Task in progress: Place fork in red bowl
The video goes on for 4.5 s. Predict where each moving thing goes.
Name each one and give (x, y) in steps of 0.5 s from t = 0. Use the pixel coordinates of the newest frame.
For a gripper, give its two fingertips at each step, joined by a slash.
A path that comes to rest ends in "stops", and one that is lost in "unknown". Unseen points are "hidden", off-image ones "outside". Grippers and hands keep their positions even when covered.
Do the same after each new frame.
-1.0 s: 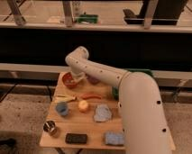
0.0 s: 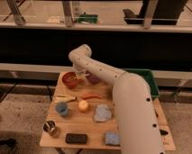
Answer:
robot's right gripper: (77, 77)/(77, 76) (78, 76)/(78, 75) (79, 75)/(79, 75) (79, 75)/(78, 74) (74, 73)/(73, 72) (73, 74)/(72, 73) (73, 76)/(70, 72) (75, 81)/(68, 68) (78, 81)/(71, 68) (78, 79)/(71, 65)

